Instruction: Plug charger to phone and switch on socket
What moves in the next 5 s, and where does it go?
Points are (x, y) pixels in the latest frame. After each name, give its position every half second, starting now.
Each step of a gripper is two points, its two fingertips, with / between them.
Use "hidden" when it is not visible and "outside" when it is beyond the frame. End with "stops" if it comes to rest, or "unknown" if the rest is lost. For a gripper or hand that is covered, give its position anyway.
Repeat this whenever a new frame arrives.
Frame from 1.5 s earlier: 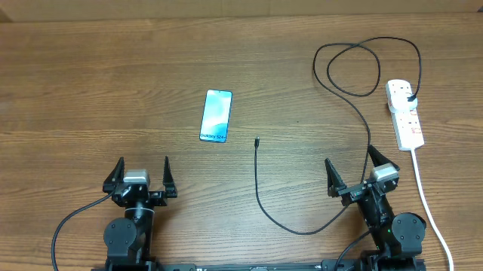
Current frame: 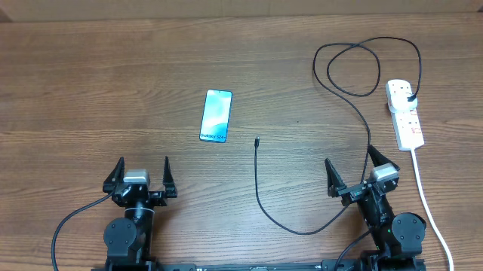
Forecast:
robot's left gripper: (123, 159)/(165, 159) (123, 159)/(165, 159) (123, 159)/(165, 159) (138, 157)/(178, 162) (149, 138)/(190, 151) (185, 94)/(222, 110) (194, 101)/(228, 115) (204, 107)/(237, 115) (199, 110)/(231, 113) (197, 110)/(230, 112) (202, 114)/(230, 117)

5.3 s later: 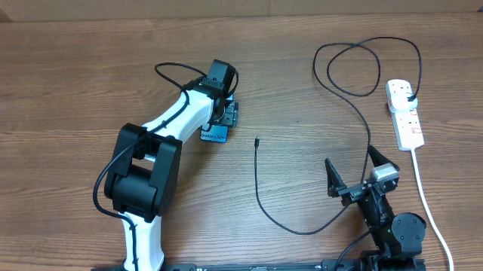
blue-screen Galaxy smartphone: (217, 117) (215, 121) (215, 114) (208, 124) (205, 129) stops
robot's left gripper: (204, 115)/(228, 118) (203, 117)/(226, 121) (203, 111)/(227, 114) (223, 114)/(236, 114) (195, 115)/(229, 114) (185, 128)/(218, 125) (188, 131)/(220, 128) (189, 130)/(218, 126) (191, 131)/(218, 127) stops
robot's right gripper: (329, 160)/(367, 148) (329, 160)/(367, 148) (328, 160)/(367, 148) (329, 160)/(367, 148) (329, 160)/(367, 148) (328, 160)/(367, 148) (329, 160)/(367, 148) (325, 162)/(359, 150) (326, 162)/(335, 161) (321, 166)/(331, 164) (318, 168)/(329, 164)

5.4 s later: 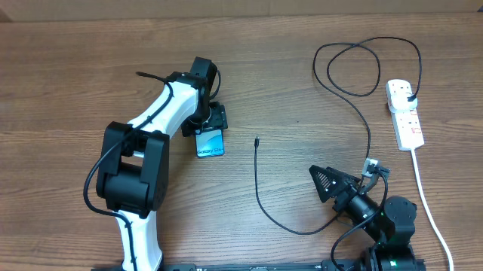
blue-screen Galaxy smartphone: (208, 130) (215, 132) (221, 133) (227, 131) (233, 128) (235, 125) (234, 127) (245, 116) (260, 98) (252, 90) (253, 83)
robot's left gripper: (197, 131)/(220, 127) (205, 132)/(229, 126) (213, 134)/(235, 127) (216, 134)/(237, 124) (223, 131)/(243, 120) (225, 130)/(244, 119) (229, 124)/(243, 114) (222, 120)/(248, 107) (220, 102)/(247, 99) (227, 102)/(247, 106) (240, 86)/(245, 85)
robot's right gripper: (311, 169)/(326, 170) (306, 166)/(325, 170) (274, 173)/(297, 168) (244, 148)/(269, 145) (235, 142)/(258, 139) (230, 133)/(245, 131) (240, 135)/(241, 135) (253, 125)/(253, 125) (272, 113)/(272, 113) (267, 102)/(267, 102) (269, 95)/(269, 95)

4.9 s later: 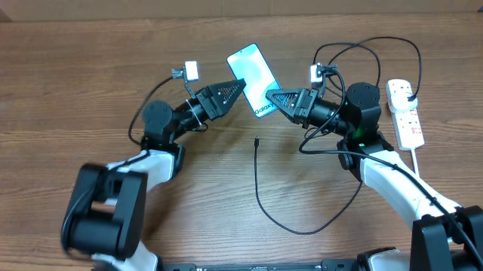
blue-screen Galaxy smartphone: (256, 81) (241, 91) (237, 89) (243, 102) (249, 109) (248, 99) (246, 103) (237, 100) (214, 90) (209, 88) (209, 88)
robot's left gripper: (238, 85)/(246, 85) (247, 89)/(247, 83) (246, 86)/(245, 84) (247, 88)/(247, 88) (255, 102)/(255, 101) (251, 101)/(251, 101) (252, 101)/(252, 101) (252, 102)/(252, 102) (218, 87)/(218, 86) (213, 85)/(213, 85) (214, 85)/(213, 85)
robot's right gripper: (269, 95)/(269, 95) (255, 105)/(255, 105) (253, 103)/(253, 103) (258, 97)/(264, 101) (310, 128)/(333, 136) (315, 150)/(342, 159) (316, 150)/(345, 159) (310, 147)/(338, 151) (265, 154)/(288, 148) (251, 147)/(270, 141) (252, 146)/(266, 141)

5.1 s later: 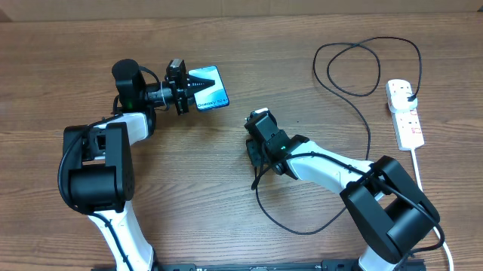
blue-screen Galaxy smartphone: (209, 88) (209, 88) (209, 89) (218, 90) (239, 91) (251, 93) (253, 93) (252, 94) stops
black charging cable plug: (257, 142) (257, 145) (257, 149) (262, 145) (267, 141) (270, 140) (258, 135) (256, 132) stops
robot's left gripper: (213, 85)/(213, 85) (214, 86)/(214, 85) (214, 86)/(214, 85) (216, 85)/(216, 85) (247, 90)/(247, 90) (257, 91)/(257, 91) (259, 91)/(259, 91) (260, 93)/(260, 92) (255, 92)/(255, 91) stops
robot's right gripper: (253, 147)/(267, 142) (259, 144)/(263, 142) (260, 156)/(260, 156) (258, 148)/(258, 148) (272, 151)/(272, 151) (271, 145)/(271, 145) (257, 140)/(257, 140) (257, 134)/(257, 134) stops

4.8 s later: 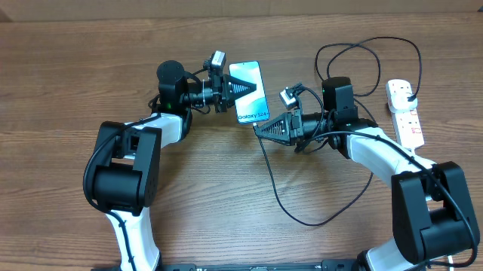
black charging cable plug: (256, 129) (256, 128) (257, 128) (257, 128) (257, 128) (256, 128) (256, 127) (257, 125) (257, 125) (253, 130) (249, 136)
robot's left gripper: (255, 90)/(255, 89) (255, 89)/(255, 89) (255, 89)/(255, 89) (255, 89)/(255, 89) (255, 89)/(255, 89) (255, 89)/(255, 89) (255, 89)/(255, 89) (256, 89)/(256, 88) (258, 88)/(258, 88) (259, 89)/(259, 89) (258, 100)/(258, 99)
robot's right gripper: (258, 133)/(258, 133) (258, 133)/(258, 133) (258, 132)/(258, 132) (258, 132)/(258, 132) (258, 132)/(258, 132) (258, 132)/(258, 132) (258, 130)/(258, 130) (258, 128)/(258, 128) (257, 126)/(257, 126) (257, 126)/(257, 127) (272, 118)/(276, 122)

